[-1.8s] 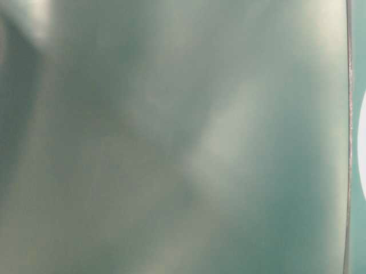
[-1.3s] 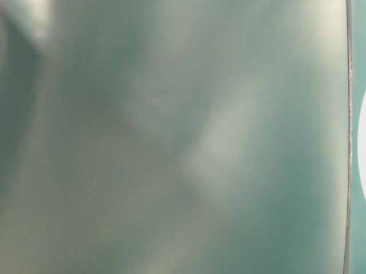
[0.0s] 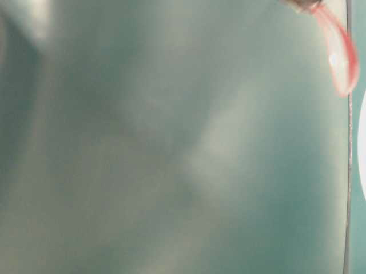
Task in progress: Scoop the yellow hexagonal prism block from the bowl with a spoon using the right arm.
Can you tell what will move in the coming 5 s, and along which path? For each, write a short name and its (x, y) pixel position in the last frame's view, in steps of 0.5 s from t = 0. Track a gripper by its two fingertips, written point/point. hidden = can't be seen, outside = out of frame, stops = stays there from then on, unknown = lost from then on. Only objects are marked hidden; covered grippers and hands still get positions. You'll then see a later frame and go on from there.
red spoon: (328, 22) (310, 48) (336, 74) (347, 79) (357, 85) (361, 100) (360, 119) (359, 130) (358, 127) (348, 115) (299, 107)
black robot gripper: (312, 10)/(320, 4) (297, 40)/(301, 35) (328, 72)/(331, 66) (344, 83)/(346, 78) (360, 94)/(360, 89) (365, 114)/(365, 108) (365, 131)/(365, 125) (365, 141)/(365, 135) (365, 138)/(365, 132) (350, 118)/(353, 113) (293, 99)/(300, 95)

